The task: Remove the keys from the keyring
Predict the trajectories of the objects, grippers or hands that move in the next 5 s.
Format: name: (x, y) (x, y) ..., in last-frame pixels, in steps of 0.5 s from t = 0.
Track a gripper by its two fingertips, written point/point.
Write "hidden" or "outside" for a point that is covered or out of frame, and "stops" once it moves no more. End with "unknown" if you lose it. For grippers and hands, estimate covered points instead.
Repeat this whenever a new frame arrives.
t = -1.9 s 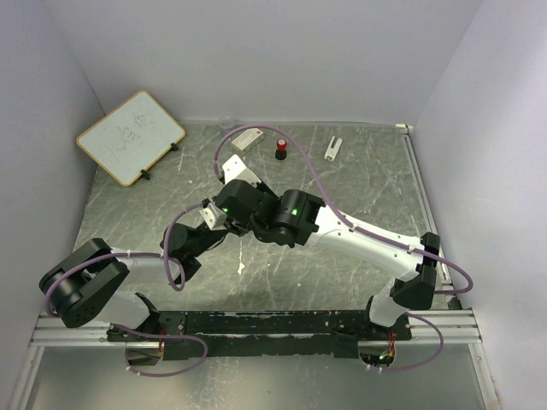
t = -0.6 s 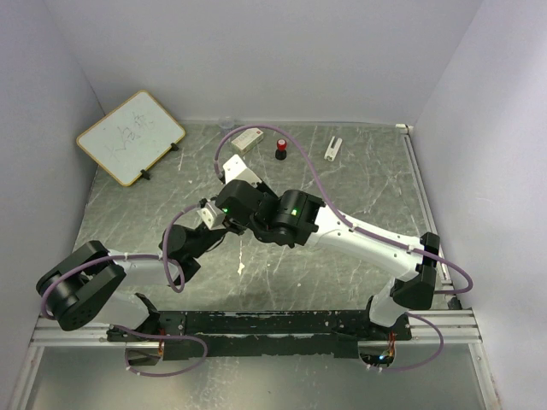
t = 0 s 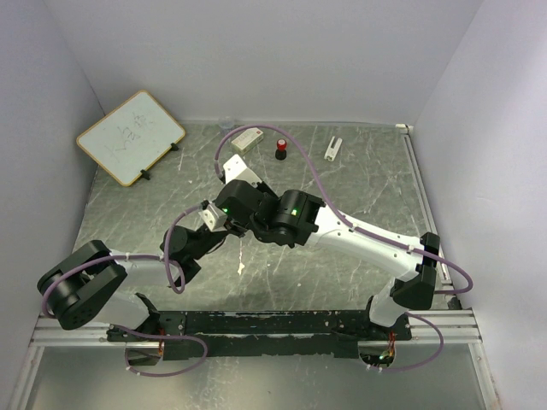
robot's left gripper: (261, 196)/(266, 202) (261, 199)/(264, 203) (261, 198)/(264, 203) (261, 198)/(264, 203) (260, 197)/(263, 201) (262, 200)/(264, 201) (259, 196)/(260, 198) (255, 194)/(256, 195) (248, 193)/(249, 194) (248, 192)/(255, 198) (254, 189)/(269, 204)
robot's right gripper: (266, 199)/(267, 198) (266, 199)/(267, 198) (266, 199)/(267, 198) (266, 199)/(267, 198) (266, 199)/(267, 198) (266, 200)/(267, 199) (266, 200)/(267, 199) (267, 202)/(268, 201) (273, 193)/(274, 192) stops

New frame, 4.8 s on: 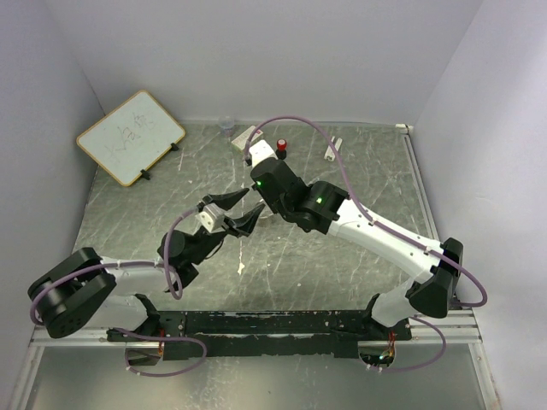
robot's left gripper: (250, 189)/(265, 204) (259, 189)/(274, 204) (262, 184)/(277, 198) (264, 181)/(278, 194) (265, 181)/(277, 193) (268, 184)/(277, 192) (274, 190)/(277, 192) (275, 190)/(276, 191) (271, 187)/(272, 188) stops

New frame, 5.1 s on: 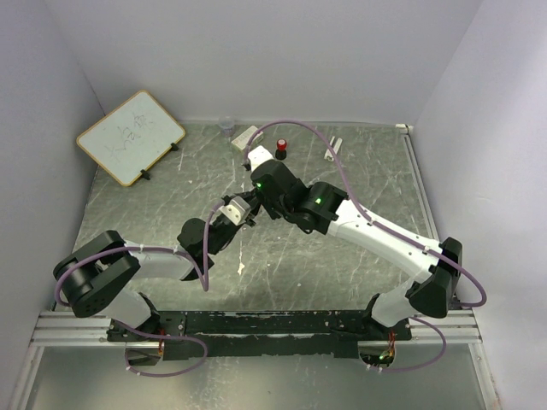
metal keyring: (262, 205) (262, 204) (262, 204) (260, 202) (257, 201) (251, 198) (244, 195) (232, 181) (238, 198) (253, 221) (243, 211)
robot's left gripper: (268, 186)/(269, 187) (267, 184)/(268, 185) (265, 182)/(266, 183) (263, 182)/(264, 183) (259, 180)/(260, 180) (251, 180)/(252, 181) (245, 178)/(246, 179) (230, 170)/(232, 171) (238, 189)/(239, 190) (254, 202)/(255, 203) (247, 200)/(248, 201)
robot's right gripper: (271, 200)/(272, 199) (274, 197)/(275, 197) (272, 196)/(273, 195) (271, 196)/(272, 196) (265, 197)/(266, 197) (256, 199)/(257, 198) (250, 197)/(252, 196) (266, 211)/(267, 210) (289, 189)/(290, 189) (292, 180)/(293, 179) (296, 185)/(297, 185)

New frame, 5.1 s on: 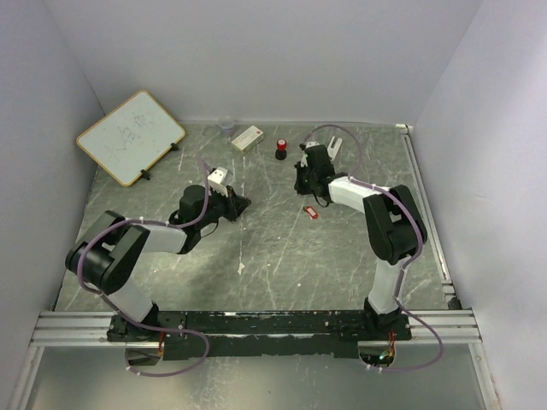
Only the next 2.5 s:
robot's left gripper: (249, 201)/(250, 201) (248, 201)/(249, 201) (240, 201)/(249, 204) (218, 180)/(241, 188) (182, 186)/(209, 189) (166, 194)/(195, 194)
robot's right gripper: (296, 187)/(297, 187) (293, 189)/(296, 189) (286, 186)/(307, 185) (299, 167)/(327, 167) (330, 181)/(360, 188) (359, 186)/(388, 203)

